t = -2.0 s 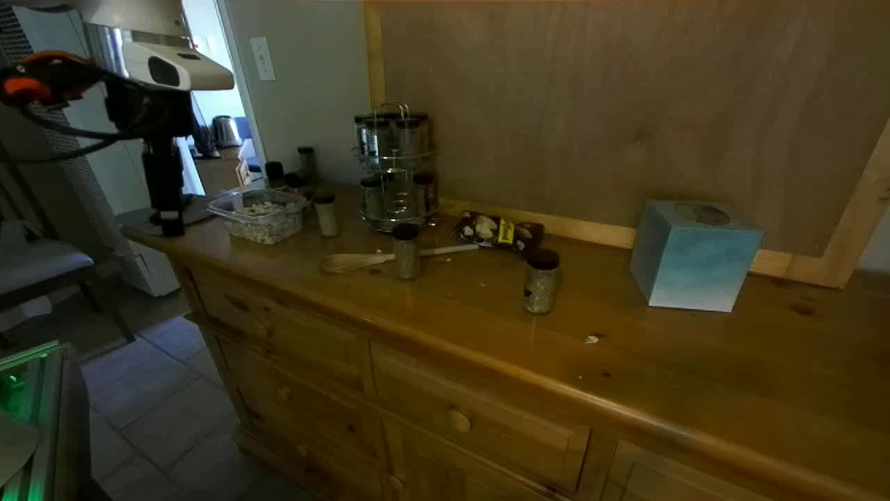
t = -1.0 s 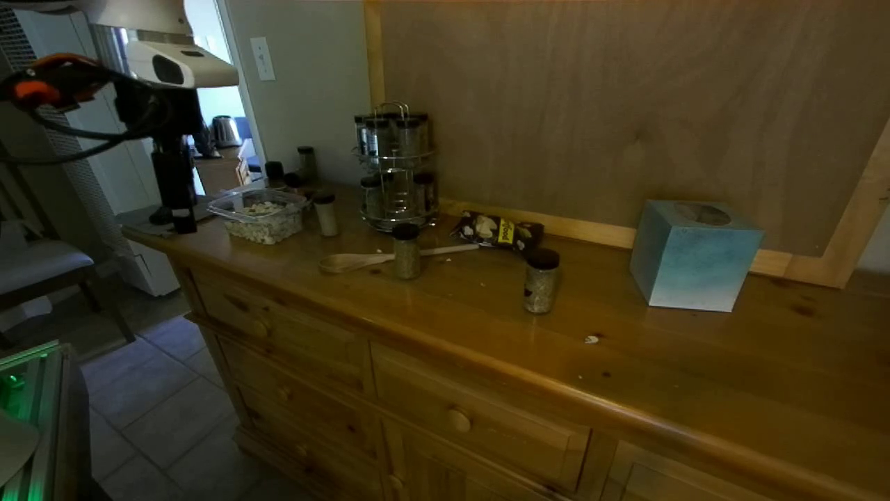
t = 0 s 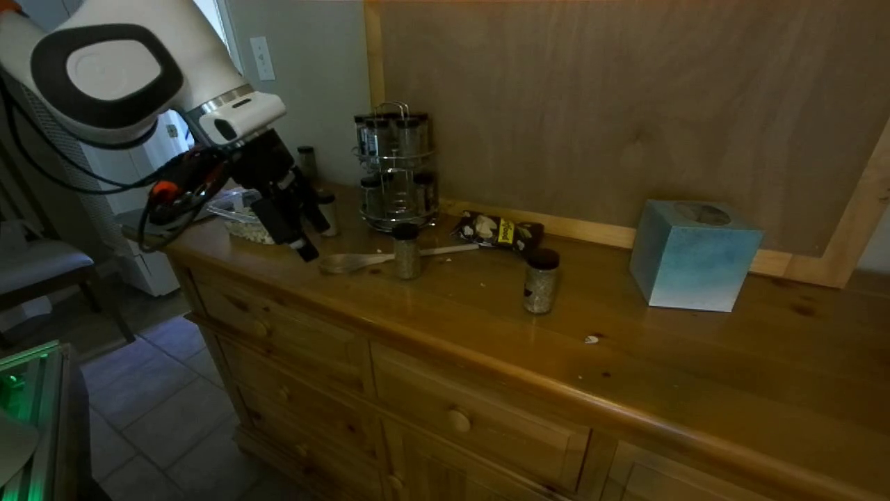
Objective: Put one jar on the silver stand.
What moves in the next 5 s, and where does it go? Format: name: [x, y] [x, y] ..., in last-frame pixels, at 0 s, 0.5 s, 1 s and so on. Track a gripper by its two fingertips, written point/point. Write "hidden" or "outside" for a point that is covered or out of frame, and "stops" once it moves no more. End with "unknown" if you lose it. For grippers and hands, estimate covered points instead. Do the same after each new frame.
glass spice jar with black lid: [406, 250] [406, 250] [406, 250] [406, 250] [406, 250] [407, 250] [400, 237] [388, 205] [380, 155] stops
gripper: [316, 257]/[327, 230] [337, 260]/[347, 232] [369, 248]/[371, 221] [382, 241]/[380, 217] [393, 255]/[390, 232] [414, 266]/[411, 251] [416, 267]/[414, 255] [400, 218]/[396, 206] [393, 159]/[383, 151] [391, 161]/[381, 153] [384, 164]/[370, 157]

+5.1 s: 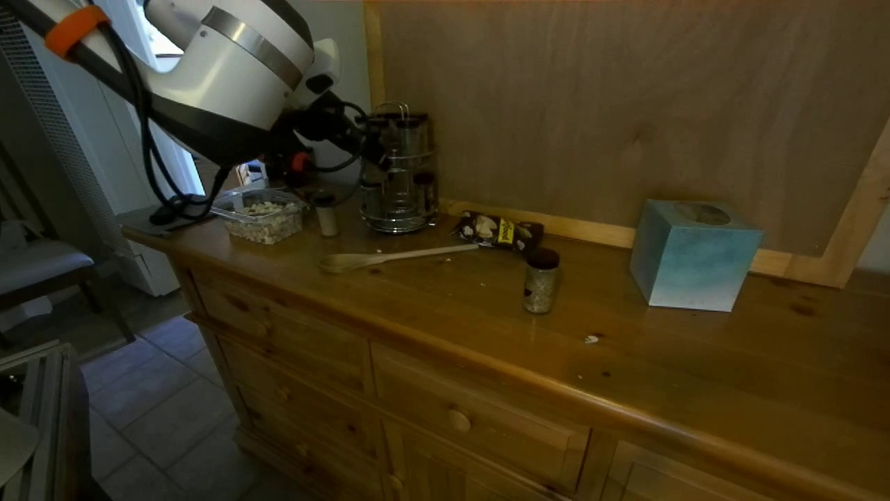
glass spice jar with black lid: [377, 153] [384, 171] stops
gripper: [387, 167]/[372, 161] [383, 192]/[364, 189] stops

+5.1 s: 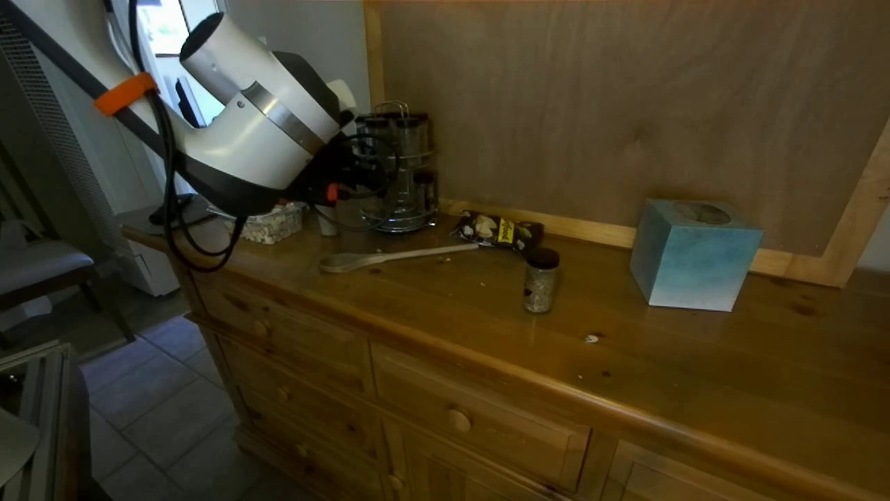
glass spice jar with black lid: [388, 177] [388, 177] [388, 177] [388, 177] [388, 177] [386, 177] [386, 178] [392, 185] [400, 193] stops
gripper: [382, 195]/[364, 192] [382, 195]/[364, 192] [382, 195]/[364, 192] [382, 195]/[364, 192] [382, 195]/[364, 192] [378, 197]/[359, 194] [378, 198]/[360, 194] [386, 201]/[368, 197] [389, 206]/[371, 202] [399, 207]/[380, 202] [391, 205]/[372, 200]

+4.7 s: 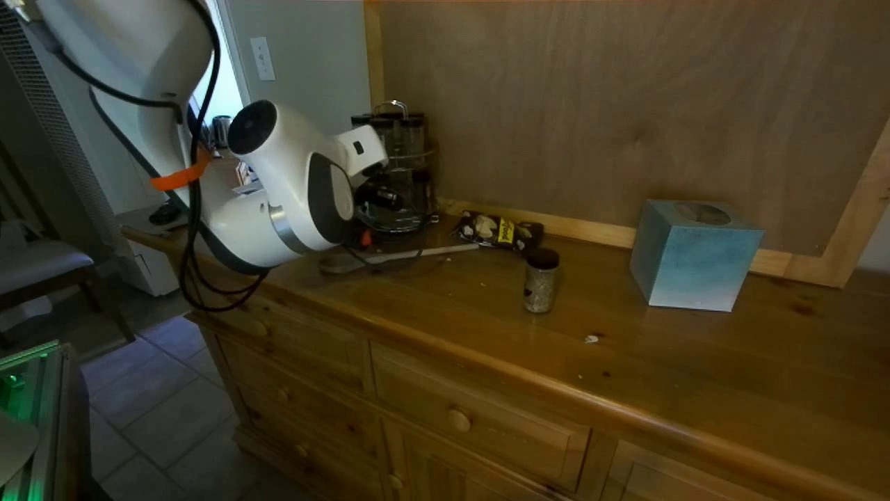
glass spice jar with black lid: [399, 196] [394, 196] [387, 199] [378, 201] [382, 193] [391, 193] [395, 193] [399, 193] [400, 192] stops
gripper: [396, 207]/[377, 202] [389, 204]/[370, 199] [391, 202]/[372, 198] [382, 202]/[363, 199] [383, 196]/[364, 195] [392, 202]/[374, 203] [397, 205]/[378, 206] [404, 210]/[386, 211] [408, 211]/[391, 212] [412, 211]/[392, 214] [421, 214]/[387, 220]

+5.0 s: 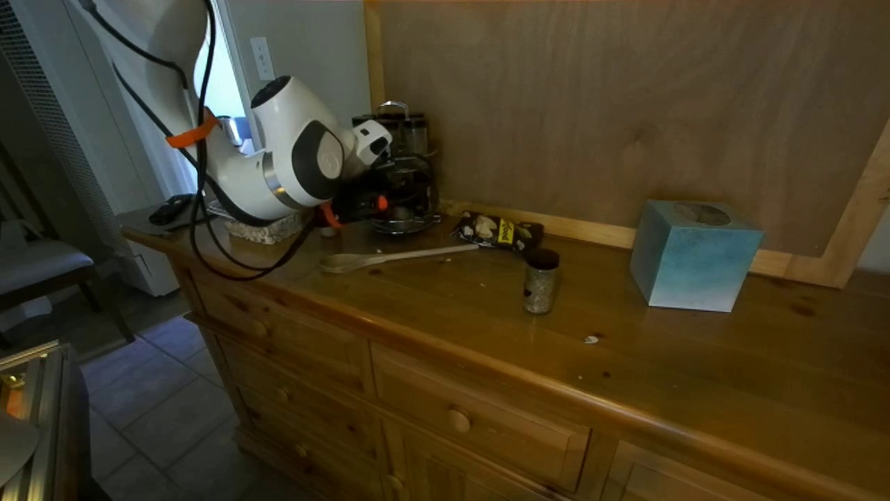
glass spice jar with black lid: [402, 186] [405, 185] [405, 185] [403, 185] [403, 187] [404, 189] [406, 195] [408, 202] stops
gripper: [421, 214]/[387, 220] [428, 213]/[393, 221] [427, 212]/[393, 220] [423, 211]/[390, 219] [420, 206]/[387, 215] [416, 215]/[380, 222] [416, 223]/[379, 224] [419, 197]/[379, 191] [416, 179]/[366, 171] [405, 159]/[343, 151] [401, 159]/[339, 151]

